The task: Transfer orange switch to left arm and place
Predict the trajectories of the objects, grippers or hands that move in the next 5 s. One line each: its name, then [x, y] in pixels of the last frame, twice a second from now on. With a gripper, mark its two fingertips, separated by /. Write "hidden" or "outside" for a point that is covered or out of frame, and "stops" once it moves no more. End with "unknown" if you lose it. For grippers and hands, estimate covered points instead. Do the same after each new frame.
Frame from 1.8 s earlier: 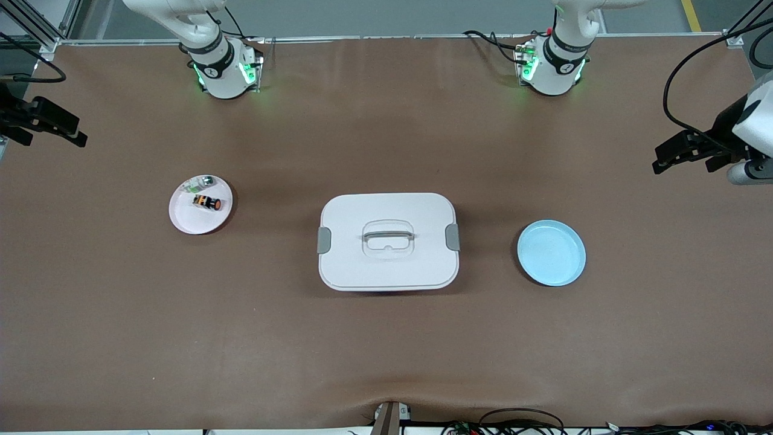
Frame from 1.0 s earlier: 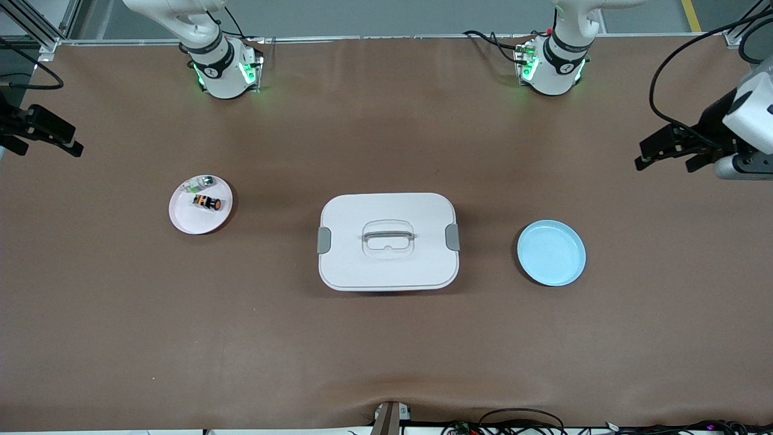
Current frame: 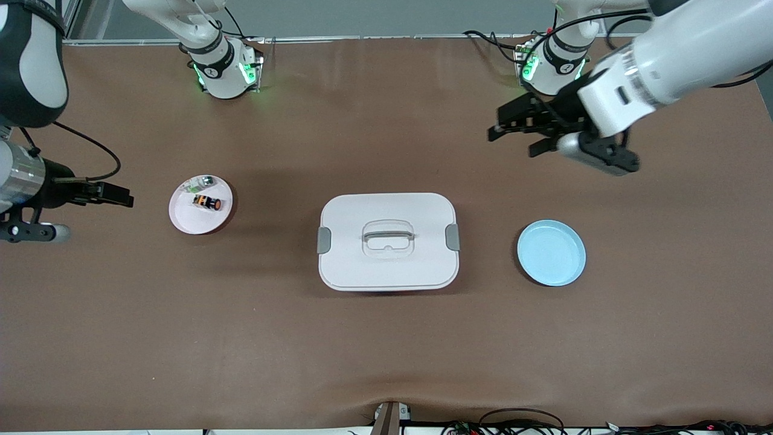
robot's left gripper: [488, 137]/[526, 152] [409, 148]/[447, 161] [399, 153]/[438, 165] [393, 167]/[431, 178] [370, 166]/[405, 180] [363, 167]/[392, 181] [362, 173]/[391, 185] stops
robot's right gripper: [87, 200]/[130, 202] [118, 207]/[157, 209] [139, 207]/[173, 209] [160, 204]/[191, 206] [172, 202]/[202, 205] [178, 202]/[207, 204] [183, 203]/[212, 206] [187, 204]/[216, 206] [191, 203]/[218, 206] [195, 203]/[217, 205] [195, 195]/[217, 198]

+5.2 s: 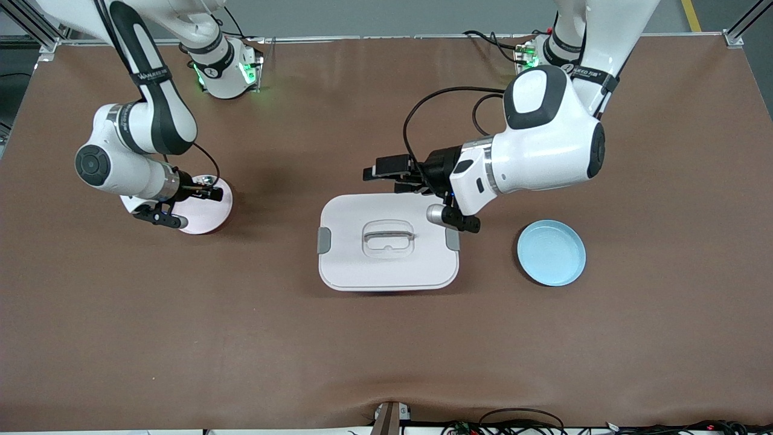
orange and black switch: [209, 192] [234, 187] [271, 191] [307, 195] [336, 198] [364, 201] [374, 209] [377, 211] [378, 213] stops
robot's left gripper: [364, 176]/[393, 187] [369, 179]/[397, 191] [369, 179]/[397, 190] [365, 176]/[394, 188] [360, 189]/[388, 198] [361, 203]/[388, 210] [363, 213]/[390, 218] [364, 213]/[390, 218] [367, 216]/[379, 219] stops
robot's right gripper: [198, 191]/[219, 196] [221, 178]/[244, 190] [253, 178]/[273, 197] [301, 183]/[315, 209] [339, 193]/[347, 224] [366, 195]/[371, 227] [378, 195]/[380, 227] [380, 196]/[382, 230] [381, 198]/[383, 230] [381, 196]/[382, 233] [368, 195]/[370, 240]

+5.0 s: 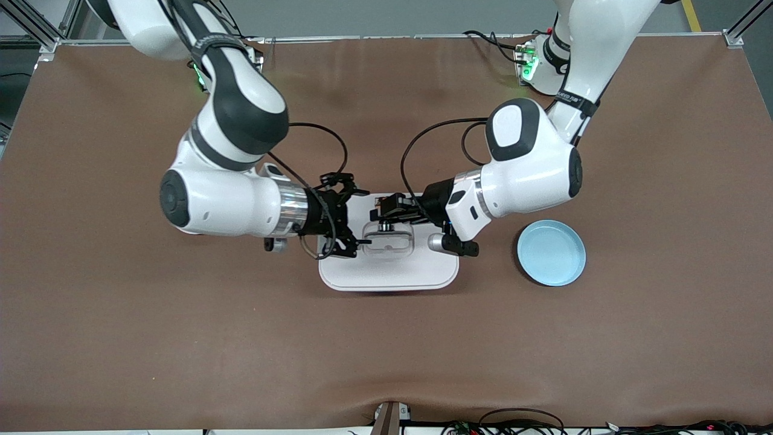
orange and black switch: [384, 215] [442, 204] [551, 185] [587, 195] [610, 211] [609, 231] [596, 252] [585, 256] [566, 252] [555, 249] [553, 249]
robot's left gripper: [371, 216]/[384, 220] [430, 203]/[444, 210] [529, 186]/[547, 191] [611, 186]/[631, 186] [604, 213]/[621, 211] [603, 244]/[614, 232] [594, 266]/[597, 252] [586, 269]/[587, 254] [564, 262]/[566, 248] [553, 259]/[554, 246] [549, 260]/[551, 246]
robot's right gripper: [367, 195]/[369, 240] [294, 197]/[305, 242] [230, 200]/[256, 232] [174, 219]/[215, 227] [118, 232]/[165, 228] [89, 226]/[140, 223] [52, 202]/[108, 201] [15, 200]/[69, 202] [7, 207]/[59, 209] [12, 207]/[65, 208] [17, 192]/[69, 195]

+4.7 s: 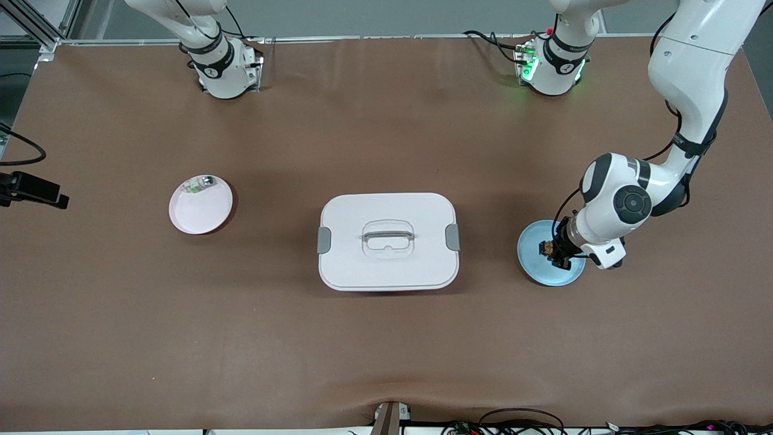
robot's left gripper: [551, 259]/[552, 246] [550, 260]/[552, 247] [552, 263]/[554, 247] [561, 281]/[564, 251] [576, 294]/[577, 261] [591, 299]/[596, 266] [597, 293]/[621, 272] [610, 274]/[646, 268] [641, 249]/[684, 245] [662, 230]/[710, 226] [666, 228]/[716, 224]
robot's right gripper: [12, 201]/[65, 203] [23, 174]/[74, 177] [29, 159]/[80, 163] [32, 159]/[83, 164] [28, 159]/[77, 165] stops

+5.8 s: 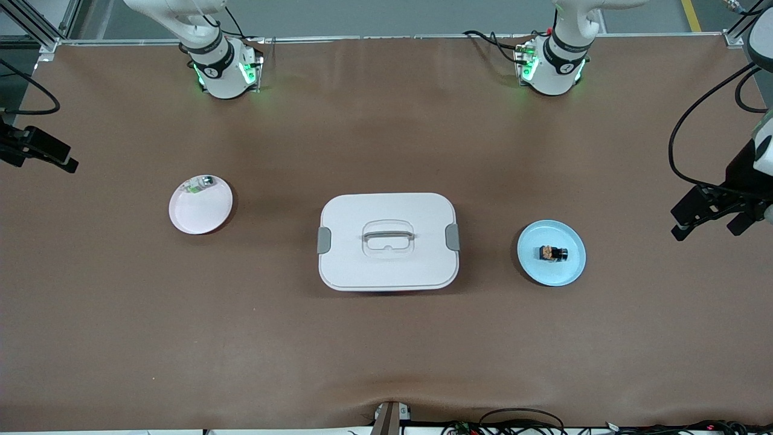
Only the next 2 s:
robot's left gripper: [677, 238]/[728, 233] [665, 225]/[714, 220] [663, 181]/[715, 180] [662, 171]/[715, 171] [665, 170]/[718, 172]

